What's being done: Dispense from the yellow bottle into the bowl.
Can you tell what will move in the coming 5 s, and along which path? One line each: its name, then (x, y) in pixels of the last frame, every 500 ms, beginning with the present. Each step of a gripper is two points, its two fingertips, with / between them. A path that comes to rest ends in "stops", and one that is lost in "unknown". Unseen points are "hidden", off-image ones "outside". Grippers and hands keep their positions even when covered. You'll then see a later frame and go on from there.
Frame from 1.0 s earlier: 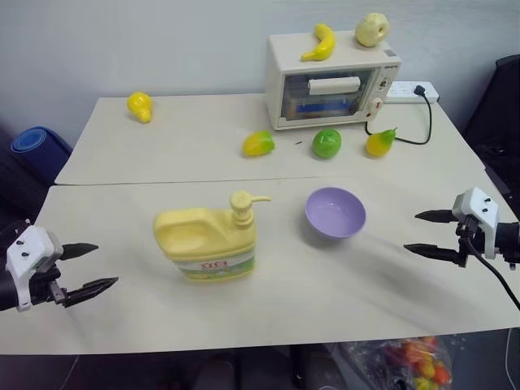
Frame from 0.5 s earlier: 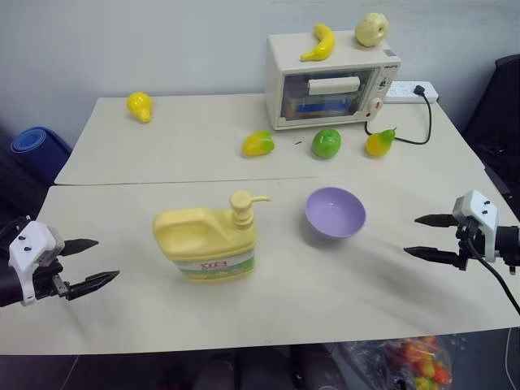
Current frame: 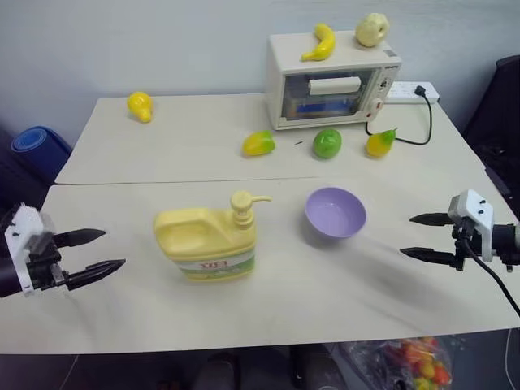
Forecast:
purple bowl: (335, 213) (335, 213) (335, 213) (337, 212) (339, 211) (341, 210) (321, 203) (296, 191) (293, 192) (291, 194) (288, 196)
left gripper: (106, 232)/(126, 260) (148, 212)/(152, 256) (197, 203)/(186, 262) (201, 200)/(190, 259) (204, 196)/(194, 255) (206, 193)/(197, 251) (213, 186)/(208, 221) (219, 183)/(219, 188) (232, 189)/(230, 193) (239, 191)/(237, 195) (243, 190)/(241, 194)
right gripper: (409, 219)/(399, 249) (372, 219)/(365, 250) (333, 221)/(328, 253) (333, 224)/(328, 244) (334, 226)/(328, 240) (335, 228)/(329, 236) (321, 225)/(318, 234) (304, 217)/(302, 227) (301, 219)/(300, 229) (299, 222)/(299, 232) (297, 224)/(297, 235)

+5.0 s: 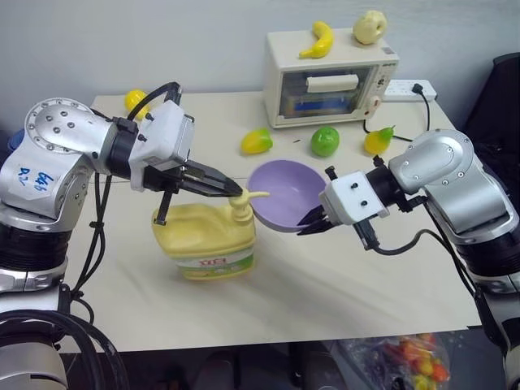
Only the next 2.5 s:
purple bowl: (288, 196) (290, 200) (293, 205) (316, 212) (324, 216) (326, 218)
left gripper: (243, 190)/(241, 194) (242, 194)/(241, 198) (231, 169)/(227, 187) (166, 176)/(164, 224) (139, 175)/(143, 229) (101, 186)/(111, 231)
right gripper: (297, 224)/(297, 235) (298, 229)/(298, 239) (302, 234)/(302, 244) (318, 235)/(315, 244) (318, 234)/(320, 250) (374, 207)/(373, 240)

